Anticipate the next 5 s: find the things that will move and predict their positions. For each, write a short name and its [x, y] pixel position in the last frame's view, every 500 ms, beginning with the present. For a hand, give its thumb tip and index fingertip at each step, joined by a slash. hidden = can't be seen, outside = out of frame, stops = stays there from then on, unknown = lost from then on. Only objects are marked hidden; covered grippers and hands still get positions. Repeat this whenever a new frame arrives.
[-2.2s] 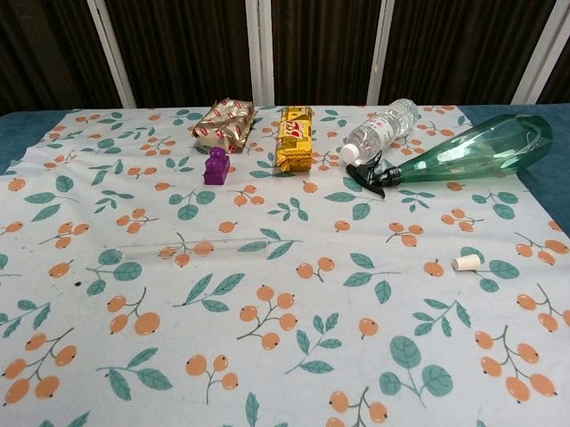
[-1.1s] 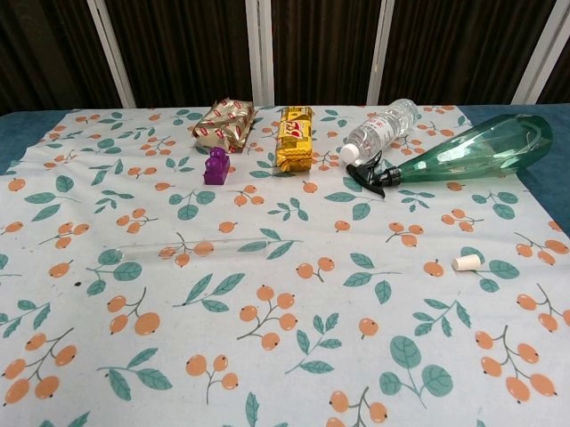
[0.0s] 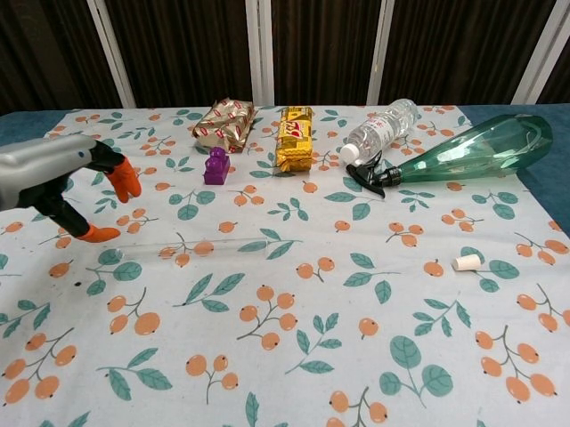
clear glass test tube: [192, 249] [192, 249] [192, 249] [192, 249] [192, 249] [197, 241] [208, 217] [205, 199] [201, 181] [210, 158] [213, 148]
left robot hand: [118, 232]/[138, 194] [173, 251]/[176, 227] [183, 258]/[189, 236] [189, 257]/[194, 240] [189, 257]/[193, 243] [194, 248]/[196, 235] [207, 227]/[208, 212] [199, 210]/[201, 194] [193, 192]/[196, 177] [200, 170]/[204, 155] [202, 160]/[206, 145]
right robot hand: outside outside outside outside outside outside outside outside [568, 209]/[539, 127] [516, 250]/[485, 187] [469, 268]/[446, 223]

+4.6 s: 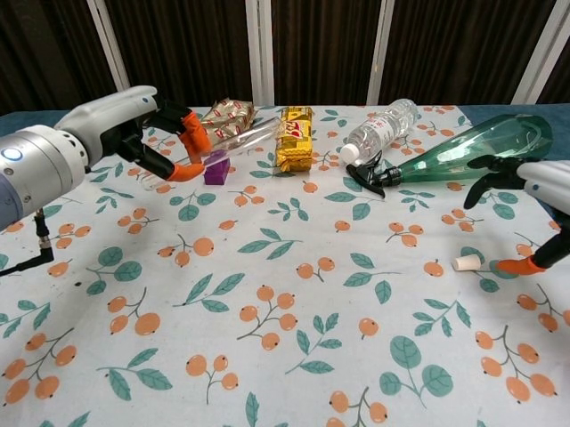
clear glass test tube: [213, 154] [213, 147] [211, 146] [210, 144] [209, 143] [211, 144] [208, 145] [218, 144] [245, 140] [269, 144] [285, 143]
white rubber stopper: [467, 262] [467, 262] [467, 262] [467, 262] [468, 262] [468, 261] [468, 261] [470, 224] [468, 140] [443, 80] [421, 50]
left robot hand: [203, 166]/[207, 151] [201, 158]/[206, 143] [200, 157]/[205, 143] [199, 156]/[204, 142] [199, 155]/[204, 140] [201, 156]/[205, 141] [198, 156]/[202, 141] [207, 157]/[211, 142] [237, 154]/[238, 141] [263, 157]/[261, 146] [281, 157]/[277, 146]
right robot hand: [498, 264]/[467, 206] [461, 270]/[441, 228] [463, 268]/[447, 236] [465, 268]/[455, 243] [473, 270]/[466, 250] [475, 269]/[469, 249] [475, 269]/[471, 251] [475, 233]/[474, 214] [471, 151]/[473, 130] [448, 91]/[447, 69] [426, 60]/[424, 38]

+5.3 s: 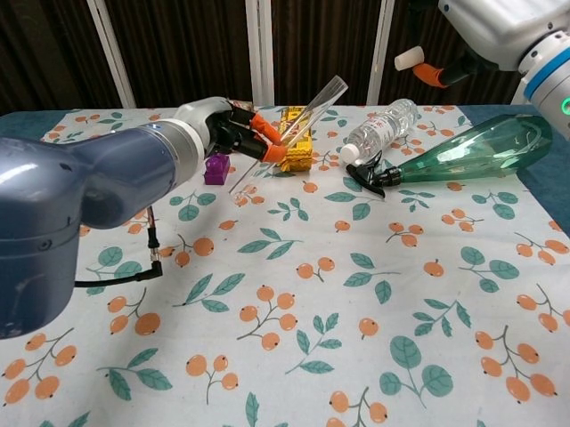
clear glass test tube: [288, 138] [297, 149] [301, 155] [305, 152] [308, 154] [314, 157] [320, 159] [316, 158] [316, 159] [308, 163] [279, 199]
white rubber stopper: [410, 59] [397, 72] [390, 86] [384, 94] [383, 96] [383, 99] [383, 100] [380, 105] [380, 108] [382, 135] [357, 200]
left robot hand: [285, 153]/[281, 143] [295, 162]/[289, 151] [300, 167]/[296, 157] [305, 164]/[300, 154] [307, 165]/[302, 156] [312, 167]/[308, 158] [317, 170]/[312, 160] [314, 168]/[310, 159] [314, 169]/[310, 160] [308, 172]/[304, 162] [280, 204]/[278, 193]
right robot hand: [415, 68]/[412, 46] [403, 82]/[396, 60] [396, 95]/[391, 74] [391, 103]/[387, 82] [389, 105]/[385, 84] [389, 108]/[385, 87] [390, 108]/[383, 86] [387, 112]/[379, 91] [387, 115]/[379, 94] [402, 122]/[373, 52] [432, 115]/[403, 35]

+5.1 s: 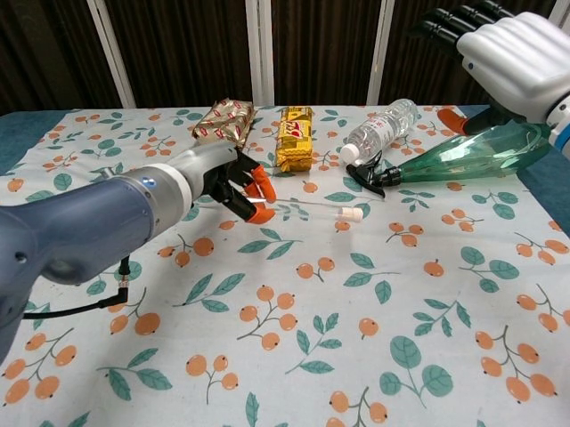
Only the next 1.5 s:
clear glass test tube: [273, 207] [247, 244] stops
white rubber stopper: [351, 214] [322, 243] stops
left robot hand: [273, 212]/[273, 200] [243, 238]/[246, 220] [208, 225]/[214, 182] [88, 221]/[109, 130]
right robot hand: [439, 113]/[411, 34] [450, 109]/[424, 29] [472, 137]/[452, 38] outside

